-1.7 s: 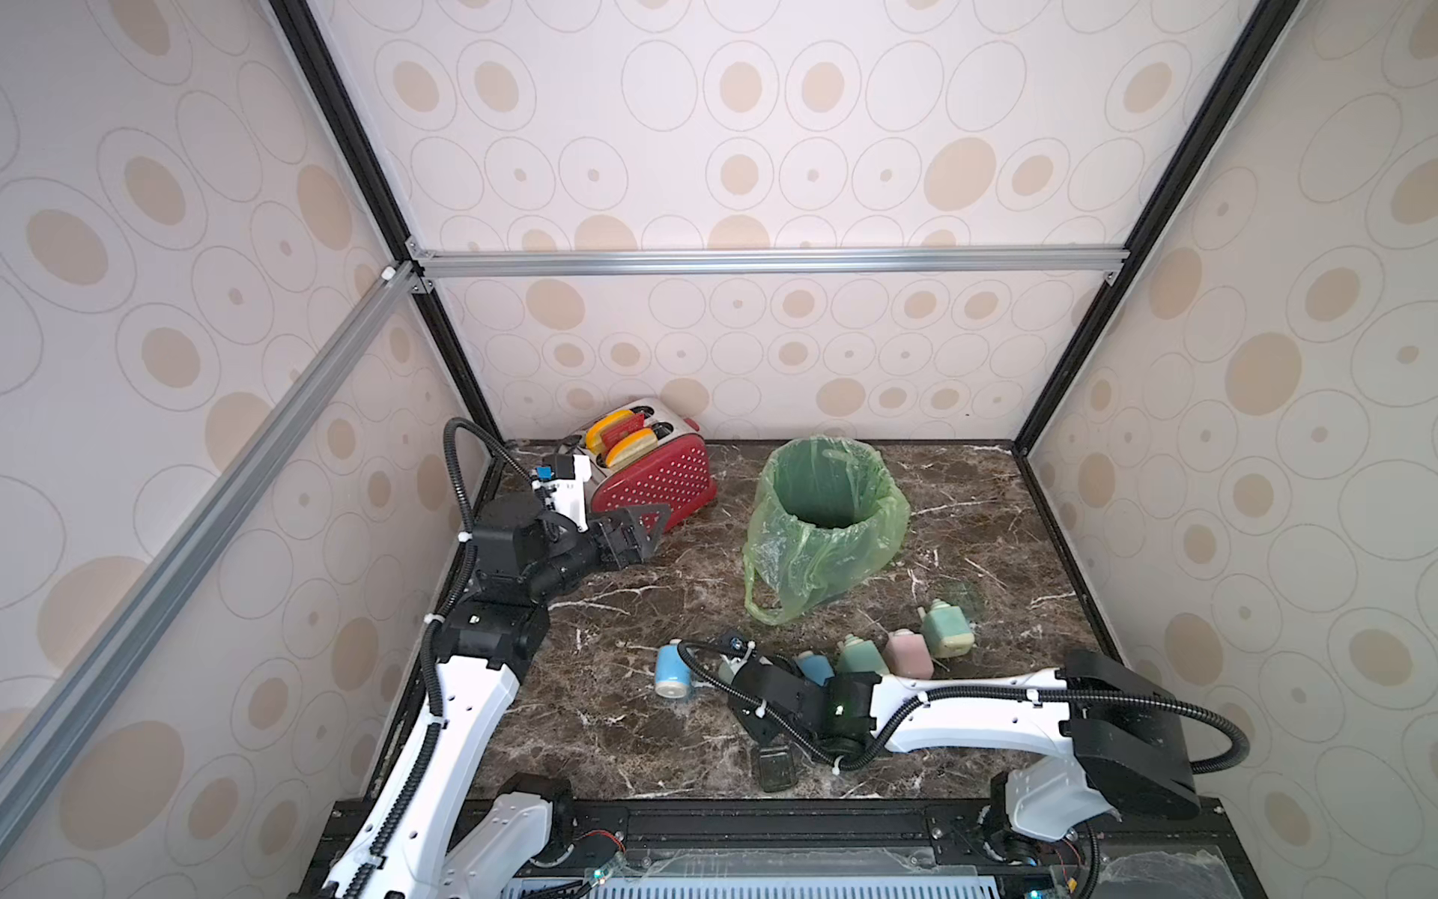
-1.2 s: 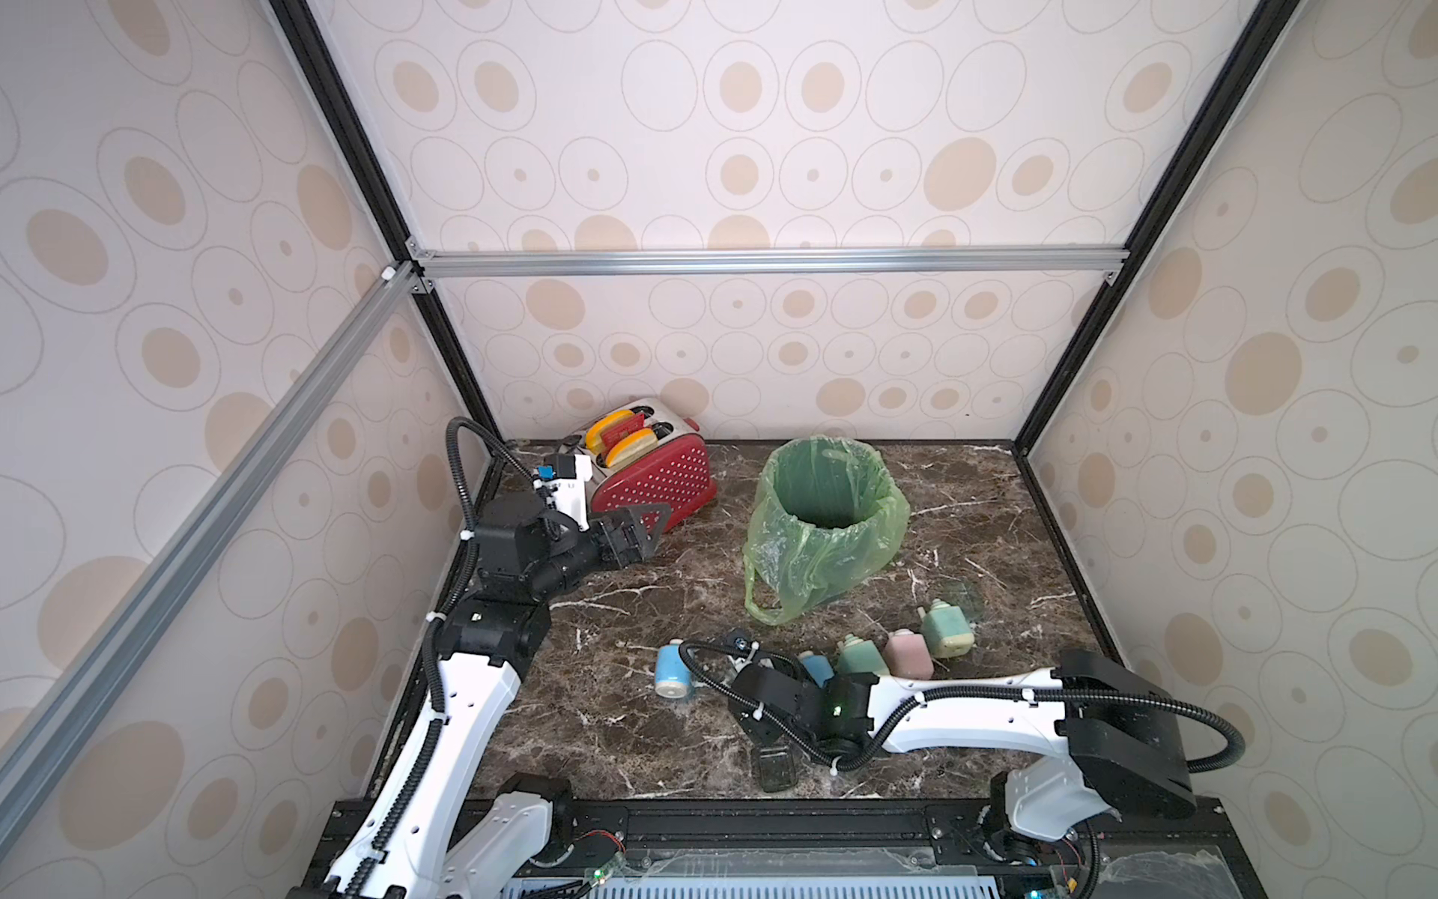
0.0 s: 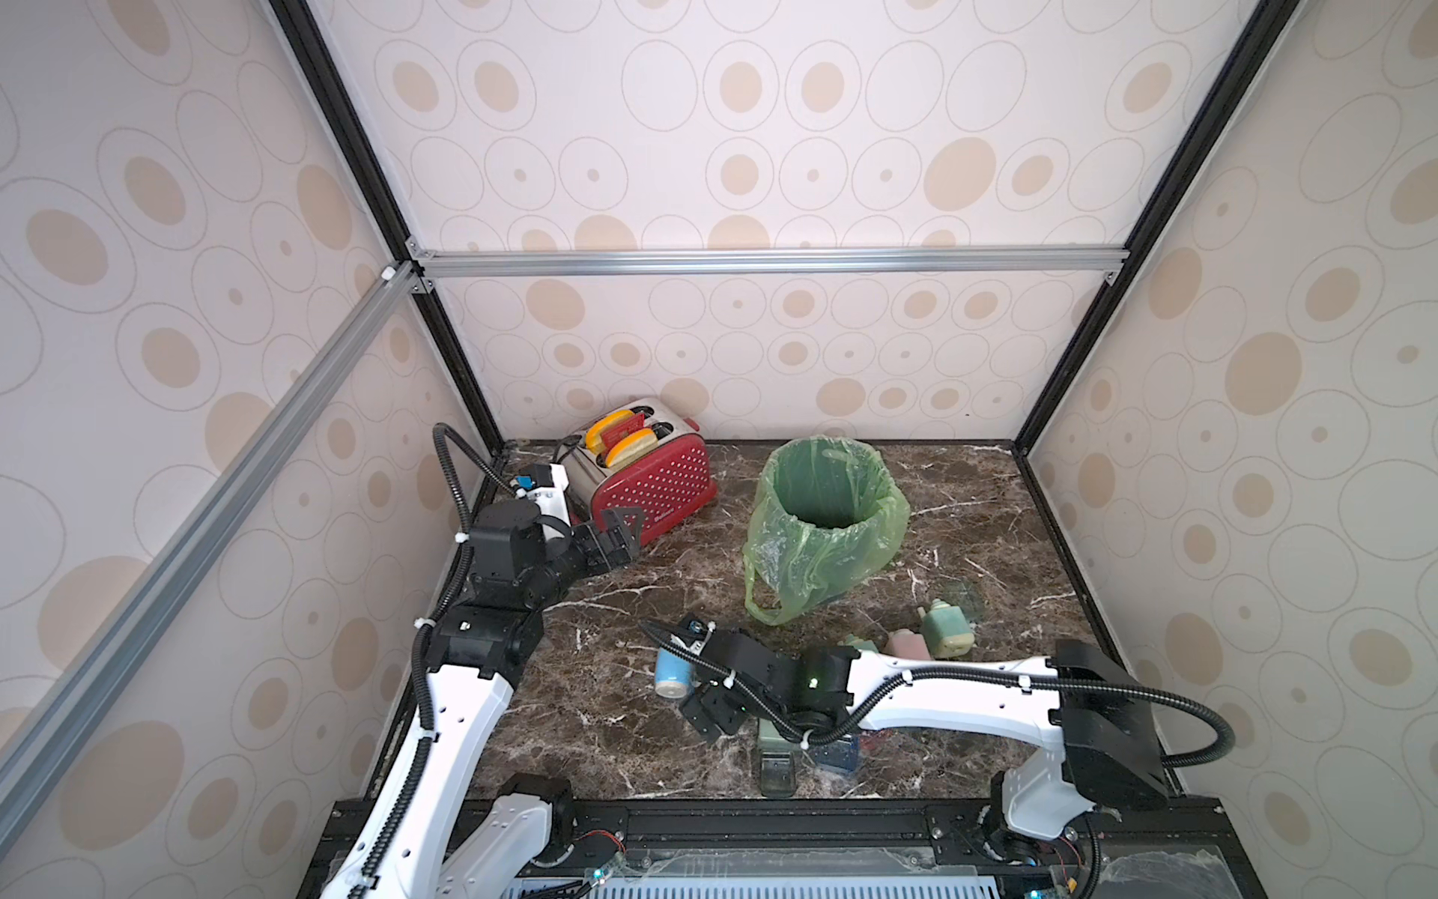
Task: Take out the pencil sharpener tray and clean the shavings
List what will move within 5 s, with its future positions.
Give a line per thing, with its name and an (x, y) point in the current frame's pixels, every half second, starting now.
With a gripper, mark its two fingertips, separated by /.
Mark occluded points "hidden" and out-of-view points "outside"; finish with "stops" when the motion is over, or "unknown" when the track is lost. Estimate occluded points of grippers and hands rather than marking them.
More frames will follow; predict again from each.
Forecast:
blue pencil sharpener: (672, 670) hidden hidden hidden hidden (708, 652) (753, 611) (760, 601) (755, 594) (752, 588) (751, 582)
left gripper: (645, 512)/(636, 551) (620, 518)/(616, 556) (595, 524)/(597, 561) (571, 530)/(578, 566) (575, 530)/(582, 566) (634, 524)/(627, 562) (709, 540)/(701, 579) (731, 559)/(727, 595) (737, 573)/(736, 601) stops
right gripper: (683, 708)/(715, 739) (676, 697)/(704, 729) (668, 687)/(694, 718) (661, 676)/(683, 708) (670, 676)/(692, 708) (708, 665)/(733, 692) (765, 621)/(772, 639) (777, 612)/(778, 627) (773, 606)/(773, 620) (768, 602)/(769, 616) (757, 602)/(762, 617)

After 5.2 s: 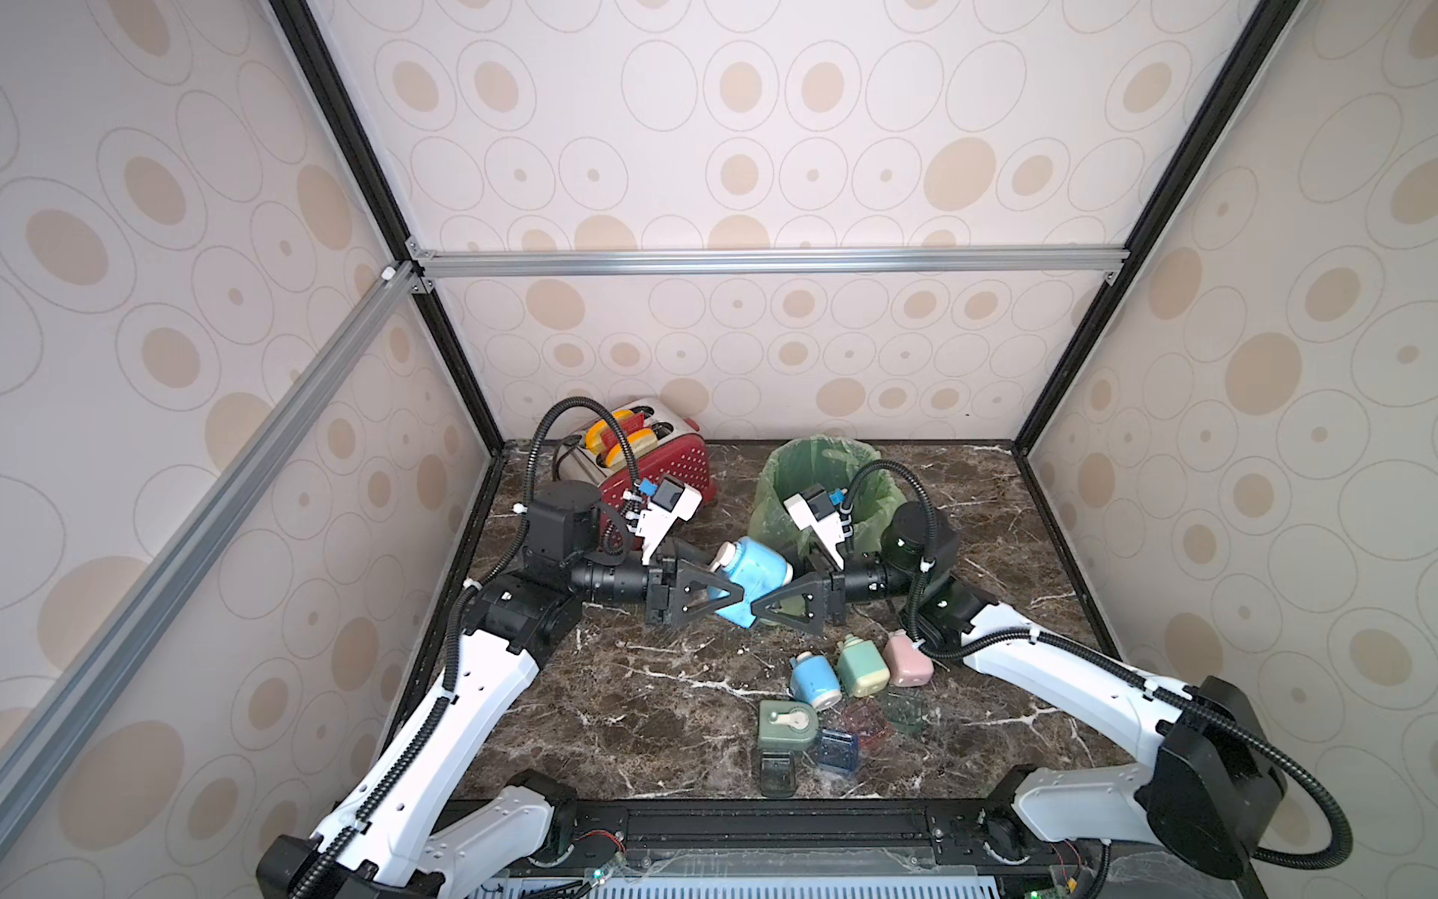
blue pencil sharpener: (750, 580) (746, 571) (750, 573) (729, 554) (707, 535) (694, 523) stops
clear bluish shavings tray: hidden hidden hidden hidden hidden (811, 478) (822, 476) (834, 475) (834, 465) (832, 454) (793, 541)
left gripper: (737, 582)/(741, 598) (737, 578)/(741, 589) (739, 578)/(744, 589) (719, 561)/(726, 572) (699, 545)/(709, 554) (687, 535)/(698, 544) stops
right gripper: (753, 602)/(759, 618) (748, 602)/(757, 620) (753, 605)/(759, 620) (776, 554)/(780, 573) (799, 504)/(801, 525) (818, 472)/(816, 497) (829, 468)/(824, 498) (840, 464)/(832, 499) (842, 453)/(834, 488) (841, 441)/(835, 475) (790, 532)/(792, 557)

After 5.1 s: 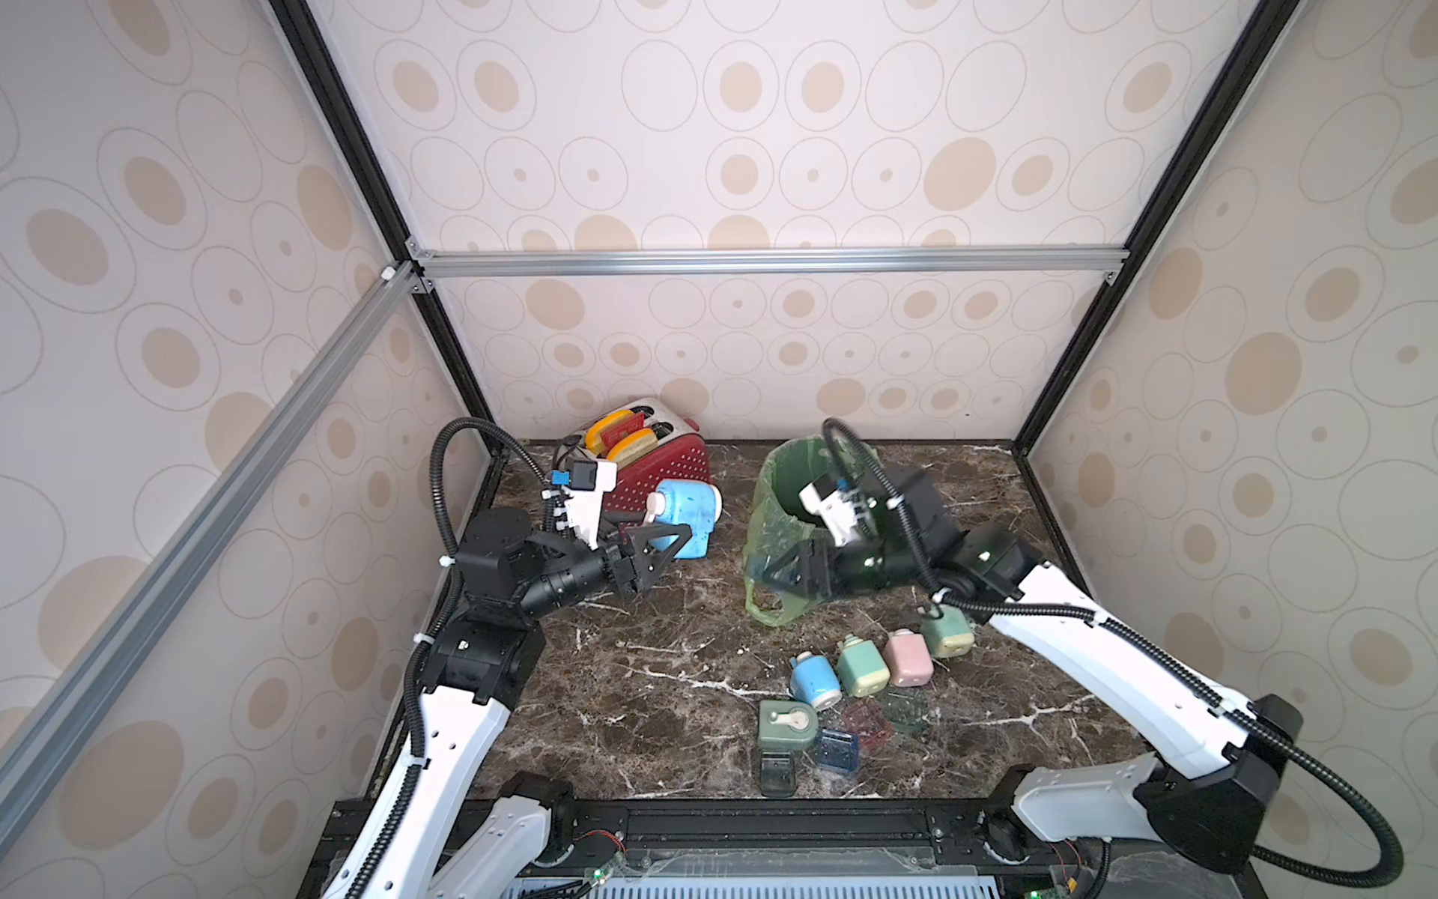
blue pencil sharpener: (683, 515) (672, 511) (670, 512) (676, 512) (715, 542) (730, 591) (731, 606) (728, 627) (724, 648) (703, 667) (705, 672)
clear bluish shavings tray: (780, 571) (722, 713) (712, 748) stops
left gripper: (679, 526)/(690, 535) (671, 520)/(682, 527) (670, 519)/(681, 528) (674, 521)/(685, 528) (699, 551)/(710, 560) (707, 600)/(717, 613) (700, 588)/(707, 607) (674, 553)/(673, 579) (648, 517)/(638, 552) (595, 533)/(598, 564) (583, 547)/(591, 573)
right gripper: (773, 564)/(777, 587) (709, 703)/(729, 727) (697, 739)/(723, 764) (697, 728)/(726, 753) (793, 575)/(809, 602) (769, 550)/(776, 582) (746, 572)/(761, 605) (735, 613)/(753, 638) (724, 655)/(745, 672) (695, 681)/(718, 704) (706, 664)/(733, 690)

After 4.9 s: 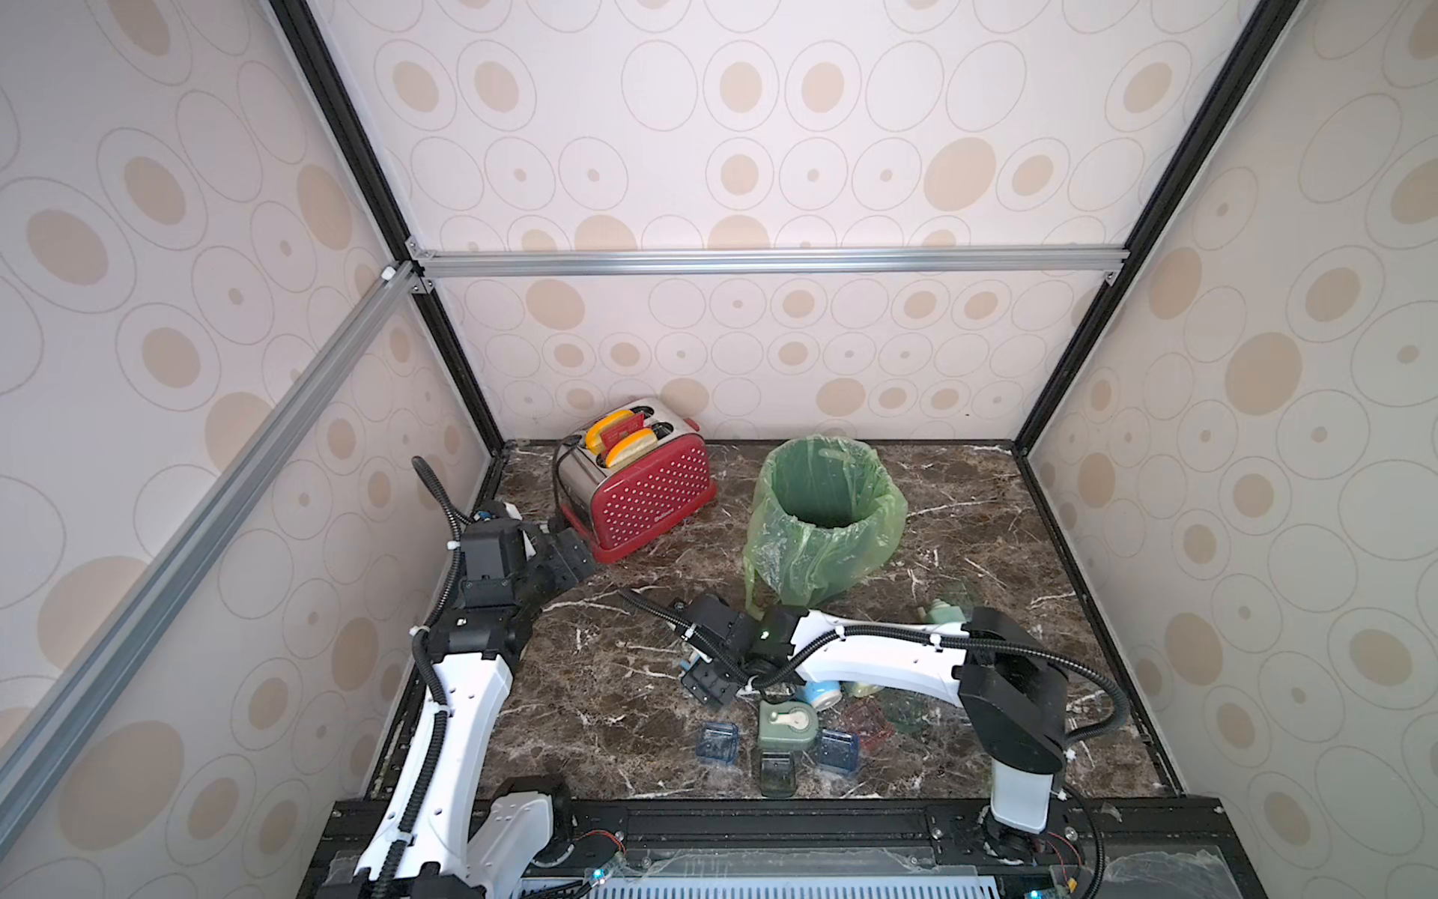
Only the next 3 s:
left gripper: (584, 542)/(589, 571) (580, 571)/(598, 580) (571, 566)/(607, 571) (546, 575)/(611, 578) (526, 584)/(602, 584) stops
right gripper: (688, 681)/(715, 706) (780, 596)/(807, 627) (923, 564)/(944, 589) (935, 582)/(962, 598) stops

